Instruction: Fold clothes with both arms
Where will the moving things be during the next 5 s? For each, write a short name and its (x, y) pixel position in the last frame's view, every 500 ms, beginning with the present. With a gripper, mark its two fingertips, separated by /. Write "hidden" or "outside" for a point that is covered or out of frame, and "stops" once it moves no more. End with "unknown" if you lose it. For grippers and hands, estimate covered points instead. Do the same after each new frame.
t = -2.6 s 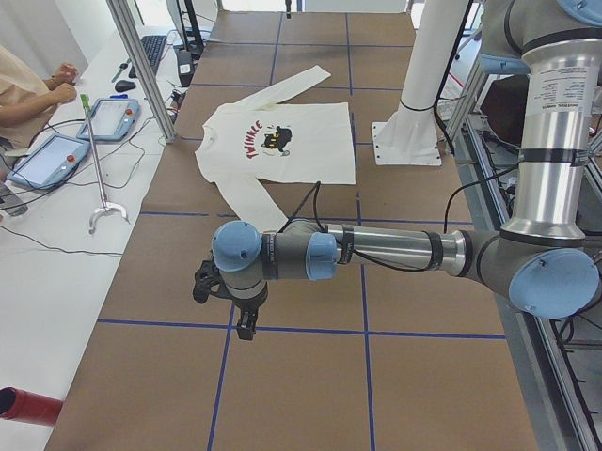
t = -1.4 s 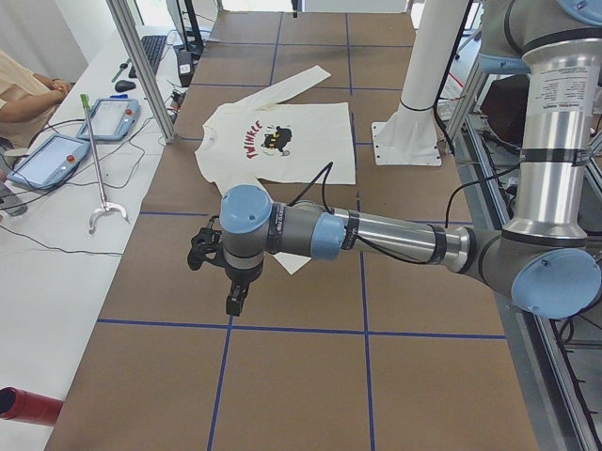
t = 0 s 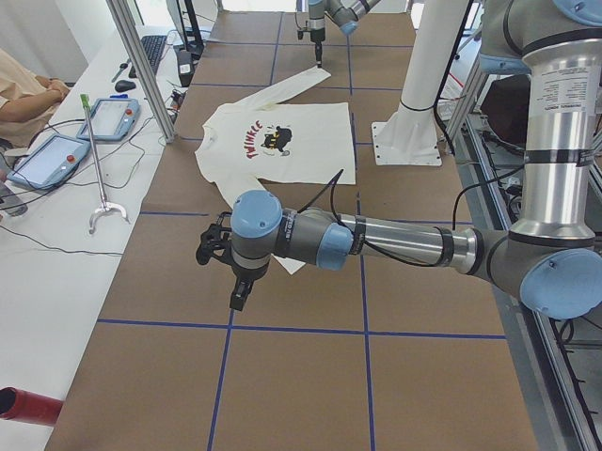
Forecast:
robot's left gripper: (240, 302)/(253, 270) (240, 303)/(253, 271) (240, 304)/(253, 271) (240, 304)/(253, 271) (238, 300)/(252, 268) (234, 296)/(249, 264) (233, 294)/(247, 262) (251, 263)/(260, 234) (273, 260)/(274, 235) (283, 270)/(282, 250) (290, 270)/(289, 257)
robot's right gripper: (320, 69)/(320, 64) (318, 69)/(318, 65) (318, 68)/(318, 67) (315, 67)/(315, 67) (287, 77)/(287, 77) (263, 107)/(263, 107) (264, 146)/(265, 146) (261, 153)/(266, 150) (252, 126)/(263, 123) (254, 96)/(264, 95) (255, 94)/(264, 93)

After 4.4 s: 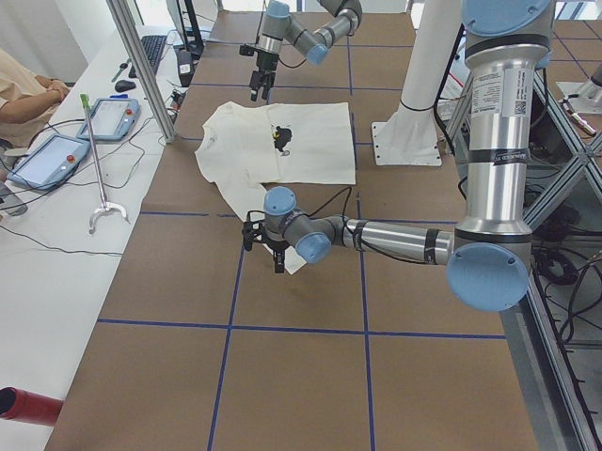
cream long-sleeved printed shirt: (269, 153) (269, 153) (269, 153) (269, 153) (269, 153) (270, 150) (271, 145) (274, 141) stops
robot's left gripper: (280, 270)/(279, 249) (289, 270)/(288, 255) (293, 274)/(292, 263) (293, 275)/(292, 265) (293, 264)/(293, 263) (288, 215)/(288, 214) (269, 123)/(269, 122) (285, 83)/(285, 83) (282, 80)/(282, 79) (288, 87)/(283, 74) (298, 97)/(293, 77)
robot's right gripper: (254, 98)/(264, 97) (255, 94)/(264, 93) (255, 95)/(264, 93) (255, 95)/(265, 94) (255, 95)/(265, 94) (257, 82)/(265, 81) (264, 56)/(271, 55) (276, 33)/(280, 32) (280, 26)/(284, 26) (285, 32)/(290, 32) (301, 51)/(306, 50)

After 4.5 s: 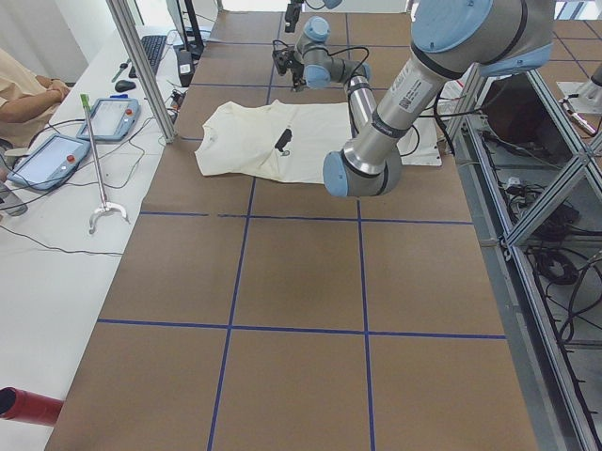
robot's left gripper: (289, 89)/(284, 74) (298, 98)/(293, 78) (302, 117)/(300, 97) (304, 124)/(302, 104) (304, 124)/(302, 105) (304, 126)/(302, 107) (329, 151)/(322, 135) (353, 176)/(345, 163) (359, 185)/(351, 173) stops
robot's right gripper: (286, 33)/(291, 33) (302, 53)/(308, 52) (328, 91)/(333, 86) (343, 107)/(348, 101) (345, 109)/(347, 106) (344, 106)/(344, 106) stops

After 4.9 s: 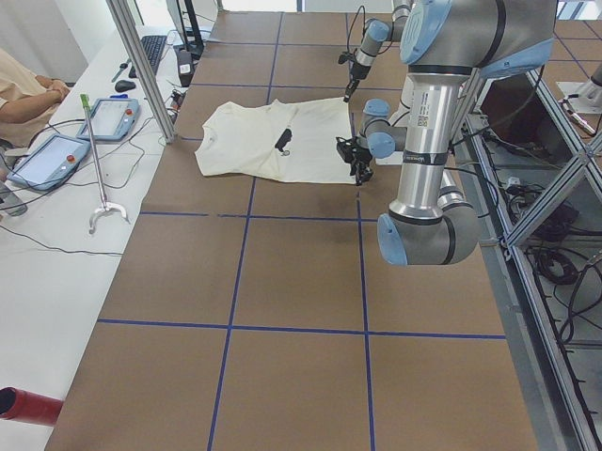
cream long-sleeved printed shirt: (277, 141) (277, 141) (277, 140) (278, 139) (283, 137) (279, 138) (267, 141) (261, 140) (255, 140) stops
robot's left gripper: (357, 185)/(352, 176) (357, 187)/(351, 178) (355, 183)/(353, 181) (355, 171)/(355, 170) (365, 150)/(364, 150) (336, 148)/(336, 147) (283, 152)/(282, 151) (245, 165)/(245, 165) (228, 173)/(228, 173) (227, 173)/(226, 172) (235, 156)/(233, 146)
robot's right gripper: (345, 102)/(345, 102) (345, 102)/(345, 102) (345, 102)/(345, 102) (346, 100)/(346, 100) (355, 90)/(355, 90) (329, 84)/(329, 83) (280, 86)/(280, 86) (251, 94)/(252, 93) (238, 98)/(239, 98) (235, 100)/(237, 98) (251, 99)/(256, 93)

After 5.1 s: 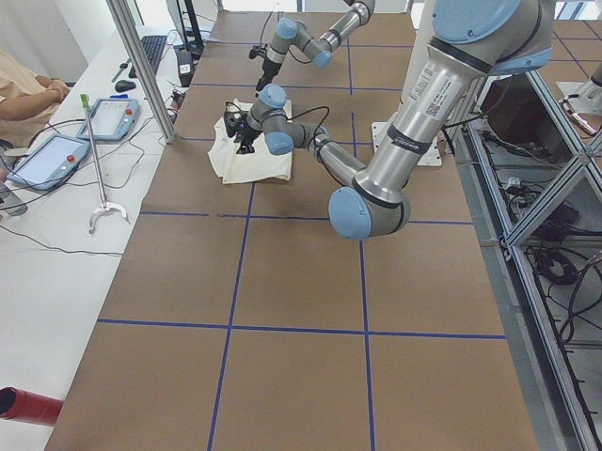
cream long-sleeved printed shirt: (254, 143) (254, 143) (254, 143) (254, 142) (255, 140) (284, 129) (317, 117) stops
robot's left gripper: (238, 153)/(236, 143) (244, 149)/(242, 138) (243, 149)/(241, 138) (243, 149)/(241, 138) (243, 147)/(241, 137) (248, 135)/(245, 124) (267, 122)/(263, 110) (295, 130)/(289, 117) (317, 152)/(311, 141) (317, 156)/(311, 147) (311, 156)/(306, 149)
robot's right gripper: (258, 98)/(263, 93) (278, 99)/(285, 95) (281, 102)/(288, 100) (285, 104)/(289, 102) (293, 100)/(293, 99) (340, 84)/(341, 84) (373, 88)/(374, 87) (353, 80)/(358, 79) (310, 78)/(319, 78) (305, 78)/(314, 78) (305, 79)/(314, 78)

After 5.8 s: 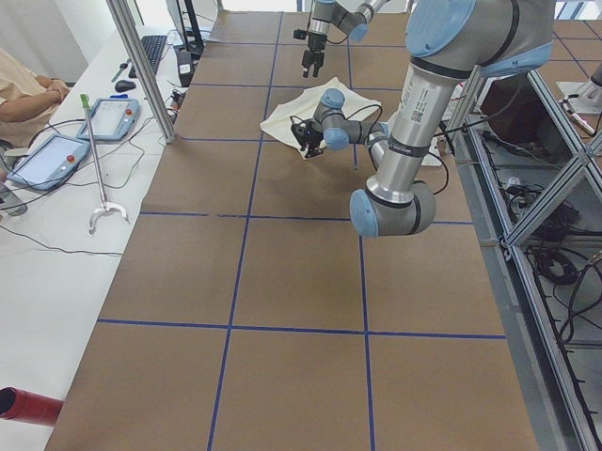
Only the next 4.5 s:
cream long-sleeved printed shirt: (319, 116) (319, 116) (304, 127) (285, 137) (278, 140) (276, 141) stops
robot's left gripper: (306, 158)/(302, 151) (301, 153)/(300, 152) (269, 154)/(269, 153) (226, 148)/(225, 147) (220, 140)/(219, 132) (244, 140)/(243, 128) stops
robot's right gripper: (305, 78)/(314, 78) (305, 78)/(314, 78) (305, 79)/(314, 79) (305, 79)/(314, 79) (301, 91)/(310, 90) (308, 116)/(313, 108) (318, 124)/(318, 112) (317, 113)/(315, 99) (321, 111)/(322, 98) (319, 123)/(328, 116)

